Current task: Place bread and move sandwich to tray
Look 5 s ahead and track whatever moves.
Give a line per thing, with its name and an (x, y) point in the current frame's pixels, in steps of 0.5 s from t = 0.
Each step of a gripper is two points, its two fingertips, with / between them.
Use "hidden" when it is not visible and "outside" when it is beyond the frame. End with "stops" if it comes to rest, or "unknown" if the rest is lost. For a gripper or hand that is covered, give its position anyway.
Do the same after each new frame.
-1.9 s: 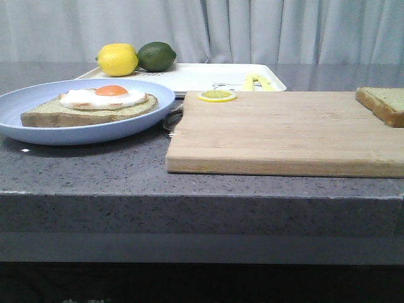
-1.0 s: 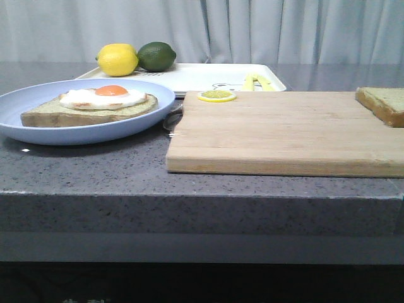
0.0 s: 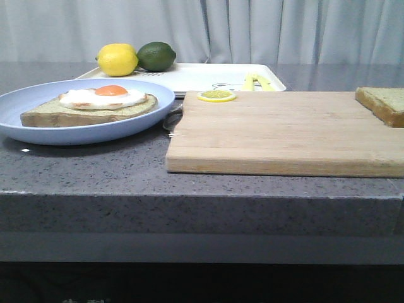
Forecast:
plain bread slice: (389, 106) (389, 106) (389, 106) (389, 106) (389, 106) (389, 106) (387, 106) (379, 90) (302, 21) (66, 12) (75, 64)
robot's right gripper: outside outside outside outside outside outside outside outside outside outside (116, 66)/(123, 75)

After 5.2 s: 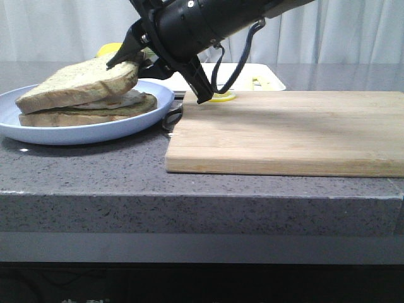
plain bread slice: (79, 85) (78, 86) (78, 88) (78, 88) (78, 88) (78, 88) (78, 88) (78, 88) (77, 87) (81, 83) (116, 70)
blue plate: (82, 112) (82, 112) (82, 112) (82, 112) (82, 112) (82, 112) (82, 112) (82, 112) (81, 112) (84, 107) (118, 90)
toast with fried egg: (90, 109) (90, 109) (90, 109) (90, 109) (90, 109) (90, 109) (90, 109) (90, 109) (89, 108) (91, 105) (124, 90)
robot's left gripper: outside outside outside outside outside outside outside outside/(16, 98) outside/(22, 119) (15, 101)/(19, 101) (45, 15)/(47, 14)
robot's right gripper: (114, 63)/(123, 76) (145, 55)/(160, 78) (257, 20)/(264, 26) outside outside outside outside outside stops

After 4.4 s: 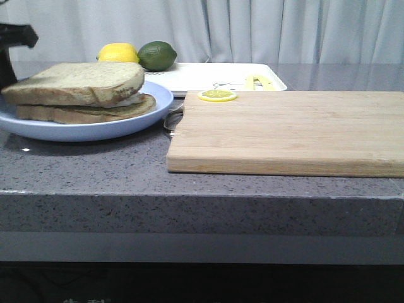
plain bread slice: (77, 84) (112, 71) (147, 58) (172, 50) (174, 54) (176, 58) stops
blue plate: (80, 109) (114, 92) (148, 75) (172, 64) (174, 69) (176, 73) stops
toast with fried egg: (88, 106) (121, 92) (154, 77) (177, 68) (179, 69) stops
robot's left gripper: (12, 108)/(17, 108) (37, 21)/(39, 21) (111, 28)/(113, 27) (134, 59)/(135, 59) (131, 62)/(139, 58) (120, 25)/(137, 15) outside outside outside outside outside

